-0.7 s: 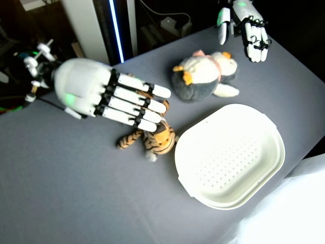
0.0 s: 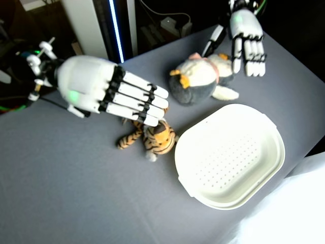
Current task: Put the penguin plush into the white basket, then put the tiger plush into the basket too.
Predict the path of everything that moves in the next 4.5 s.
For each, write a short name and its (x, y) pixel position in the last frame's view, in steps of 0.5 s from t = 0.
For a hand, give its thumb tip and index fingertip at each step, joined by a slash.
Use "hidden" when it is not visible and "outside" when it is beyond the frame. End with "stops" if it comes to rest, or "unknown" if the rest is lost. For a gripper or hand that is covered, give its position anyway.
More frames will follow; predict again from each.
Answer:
gray and white penguin plush: (202, 79) (215, 70) (235, 79) (260, 111) (265, 128) (262, 125) stops
orange striped tiger plush: (149, 125) (149, 125) (149, 125) (149, 125) (149, 125) (149, 125) (144, 126) (140, 128) (179, 154) (211, 174)
left robot hand: (132, 85)/(167, 95) (132, 85)/(167, 95) (132, 83)/(166, 96) (133, 80)/(165, 97) (132, 81)/(166, 94) (130, 84)/(167, 78) (135, 93)/(160, 88) (139, 101)/(153, 98) (180, 113)/(202, 113) (212, 123)/(242, 125)
right robot hand: (204, 56)/(236, 72) (218, 46)/(245, 65) (237, 51)/(264, 75) (259, 76)/(294, 104) (250, 87)/(302, 102) (225, 65)/(273, 66) (225, 58)/(278, 54) (224, 52)/(282, 43) (225, 52)/(284, 39) (226, 52)/(285, 37)

